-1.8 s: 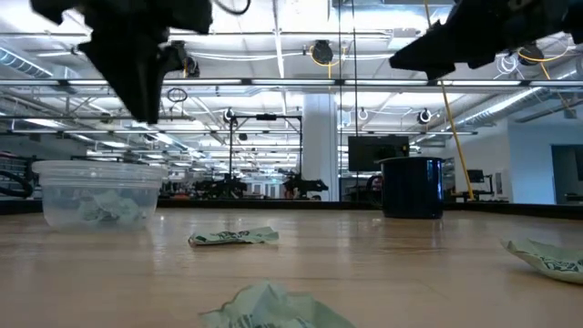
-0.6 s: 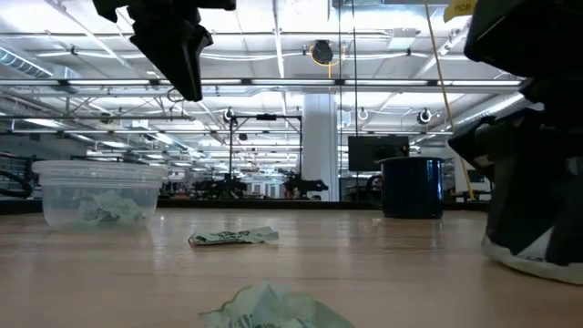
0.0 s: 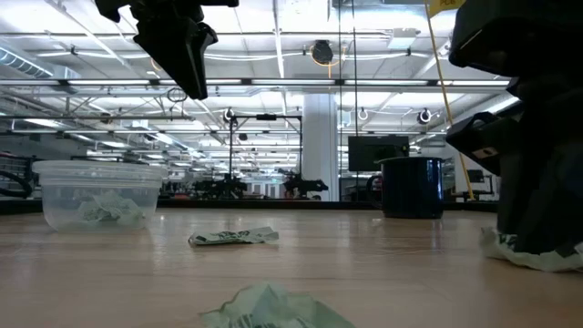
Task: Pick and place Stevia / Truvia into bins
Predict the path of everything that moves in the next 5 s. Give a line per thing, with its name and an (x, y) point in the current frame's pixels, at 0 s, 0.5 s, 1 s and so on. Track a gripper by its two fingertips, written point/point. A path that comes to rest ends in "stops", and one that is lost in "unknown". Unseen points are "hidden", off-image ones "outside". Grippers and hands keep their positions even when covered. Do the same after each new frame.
green sweetener packet: (234, 237) (234, 237) (234, 237) (234, 237) (234, 237) (234, 237) (234, 237) (246, 232) (199, 162) (118, 136) (123, 189)
robot's left gripper: (205, 98)/(199, 98) (205, 98)/(199, 98) (206, 98)/(200, 97) (206, 98)/(200, 97) (208, 99)/(200, 96) (240, 117)/(227, 109) (256, 197)/(246, 193) (258, 249)/(249, 252) (223, 133)/(223, 133) (136, 127)/(135, 127) (128, 158)/(123, 155)
robot's right gripper: (542, 301)/(530, 295) (569, 122)/(569, 123) outside outside outside outside outside/(519, 15) (535, 48)/(522, 61) (483, 70)/(475, 81) (437, 23)/(430, 31) (405, 32)/(392, 44)

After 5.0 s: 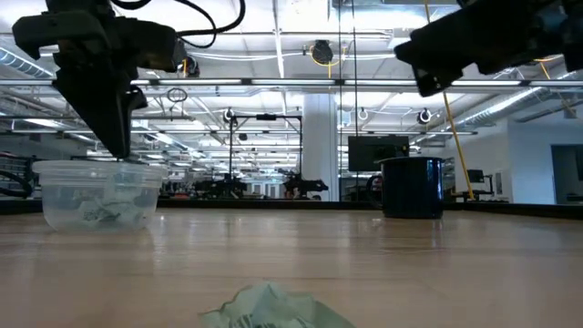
green sweetener packet: (275, 313) (275, 313) (274, 314) (273, 314) (359, 220) hidden hidden hidden hidden hidden hidden
robot's left gripper: (128, 158)/(123, 155) (164, 110)/(156, 103) (168, 89)/(159, 80) (183, 74)/(172, 64) (182, 74)/(172, 64) (187, 76)/(178, 67) (197, 77)/(190, 71) (202, 75)/(195, 69) (202, 75)/(195, 69) (209, 76)/(203, 71) (202, 43)/(199, 37)
robot's right gripper: (405, 32)/(392, 44) outside/(293, 11) (260, 215)/(223, 226) outside (335, 258)/(332, 257) (481, 78)/(481, 78) outside outside outside outside (490, 14)/(488, 17)

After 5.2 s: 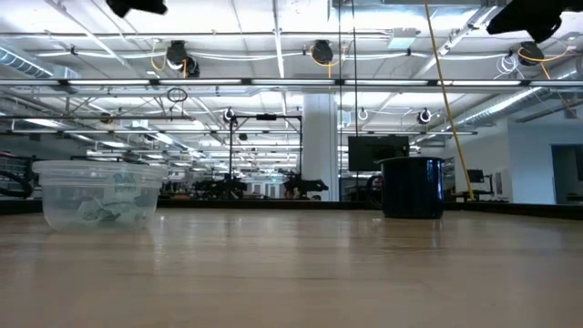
robot's left gripper: (169, 13)/(165, 5) (146, 50)/(144, 41) (143, 48)/(141, 40) (147, 38)/(145, 30) (146, 48)/(145, 41) (153, 65)/(149, 57) (150, 107)/(146, 102) (146, 124)/(141, 117) (148, 120)/(143, 112) stops
robot's right gripper: (492, 11)/(490, 15) outside (491, 25)/(487, 28) (486, 38)/(481, 41) (486, 49)/(480, 52) (481, 58)/(476, 61) stops

